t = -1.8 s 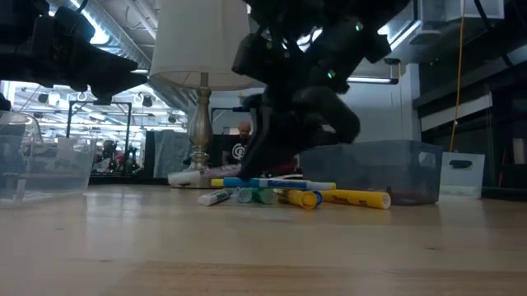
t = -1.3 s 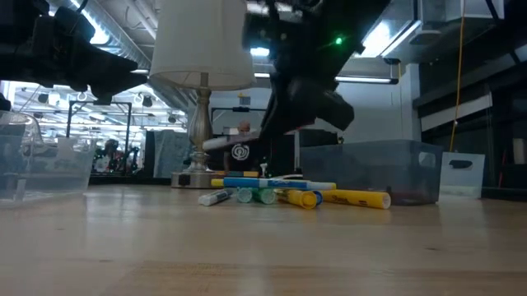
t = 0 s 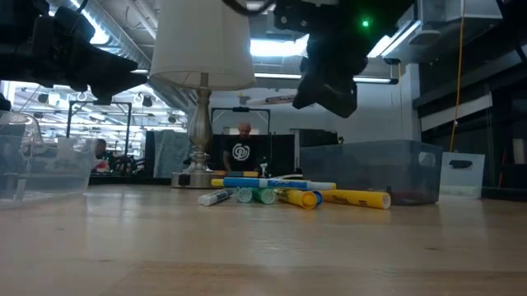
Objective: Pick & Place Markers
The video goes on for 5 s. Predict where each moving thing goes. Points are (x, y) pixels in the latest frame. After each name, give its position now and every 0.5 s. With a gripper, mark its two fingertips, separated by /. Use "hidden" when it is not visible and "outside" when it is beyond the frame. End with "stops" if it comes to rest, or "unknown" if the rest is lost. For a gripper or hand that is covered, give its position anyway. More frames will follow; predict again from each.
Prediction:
white and magenta marker: (284, 99) (309, 104) (335, 110) (360, 115) (375, 116) (384, 129) (386, 146) (387, 153) hidden hidden hidden
robot's right gripper: (296, 103)/(298, 99) (326, 107)/(327, 104) (353, 122)/(355, 118) (360, 122)/(362, 119) (374, 111)/(376, 109) (381, 137)/(382, 136) (369, 150)/(371, 150) (370, 156)/(372, 157) (369, 156)/(372, 157) (368, 156)/(372, 158) (325, 109)/(329, 114)

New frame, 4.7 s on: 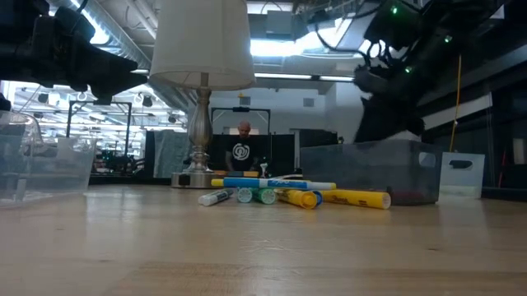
blue and white Expo marker: (279, 184) (279, 184) (279, 184) (279, 184) (279, 184) (279, 184) (279, 184) (282, 184) (285, 184) (283, 180) (264, 154)
robot's right gripper: (354, 145)/(358, 148) (312, 87)/(315, 93) (313, 64)/(312, 72) outside/(319, 6) (293, 33)/(287, 42) (251, 144)/(251, 141) (260, 171)/(260, 166) (270, 188)/(270, 183) (272, 194)/(272, 190) (271, 193)/(271, 191) (250, 165)/(250, 163)

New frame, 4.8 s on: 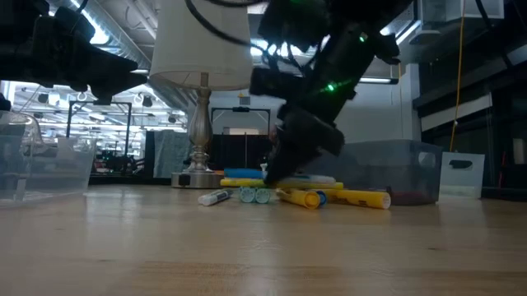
blue and white Expo marker: (280, 177) (240, 121) (205, 50) (215, 24) (253, 43) (297, 62) (332, 81) (336, 85) (363, 105) (382, 124) (386, 144)
robot's right gripper: (265, 184)/(265, 182) (225, 123)/(226, 123) (197, 52)/(199, 53) (193, 20)/(196, 22) (238, 44)/(241, 46) (290, 76)/(293, 76) (325, 91)/(327, 90) (329, 96)/(331, 95) (356, 118)/(357, 116) (371, 134)/(373, 133) (369, 153)/(371, 153)

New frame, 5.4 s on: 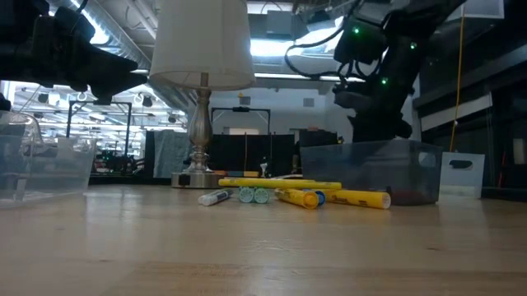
robot's right gripper: (351, 164)/(353, 165) (356, 175)/(359, 176) (349, 172)/(354, 173) (347, 169)/(351, 170) (339, 165)/(344, 167) (316, 148)/(321, 150) (283, 98)/(286, 103) (282, 66)/(284, 69) (285, 101)/(284, 102) (283, 140)/(281, 138) (276, 135)/(275, 133)

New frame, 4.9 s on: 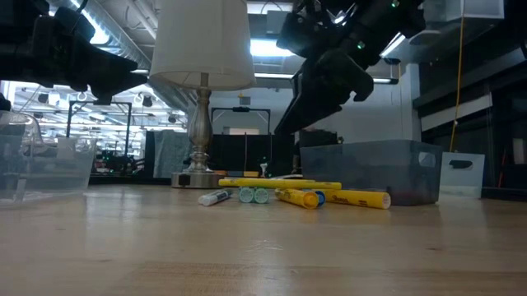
robot's left gripper: (147, 81)/(138, 69) (148, 77)/(139, 65) (148, 67)/(137, 47) (180, 68)/(168, 57) (224, 109)/(216, 110) (264, 132)/(258, 137) (279, 164)/(273, 171) (278, 163)/(273, 171) (278, 169)/(273, 178) (276, 175)/(271, 183) (266, 184)/(265, 186)
robot's right gripper: (277, 135)/(275, 134) (275, 134)/(274, 133) (299, 151)/(296, 149) (314, 159)/(309, 157) (368, 144)/(361, 144) (368, 117)/(362, 119) (348, 106)/(344, 107) (344, 103)/(340, 104) stops

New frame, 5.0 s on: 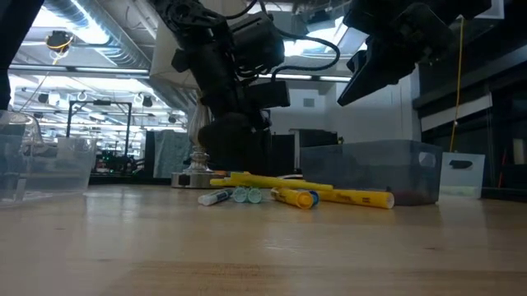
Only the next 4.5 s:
slim yellow highlighter: (272, 184) (274, 184) (260, 188) (242, 190) (232, 191) stops
slim yellow highlighter: (268, 180) (266, 182) (227, 182) (197, 183) (178, 182) (178, 182) (186, 173) (187, 132) (189, 90) (190, 48)
thin white marker with purple band: (217, 197) (217, 197) (148, 194) (110, 192) (114, 192) stops
mint green marker: (240, 195) (241, 195) (195, 192) (146, 188) (95, 183) (66, 183) stops
green marker: (254, 196) (255, 196) (212, 193) (182, 191) (173, 191) (174, 191) (177, 191) (180, 191) (184, 191) (187, 191)
thick yellow highlighter: (292, 197) (294, 197) (288, 197) (279, 197) (273, 197) stops
robot's left gripper: (266, 184)/(265, 186) (266, 185)/(266, 185) (259, 189)/(257, 191) (252, 193)/(249, 195) (218, 200)/(214, 203) (202, 203)/(200, 204) (209, 185)/(207, 186) (227, 138)/(227, 139) (225, 70)/(225, 70) (214, 46)/(214, 45)

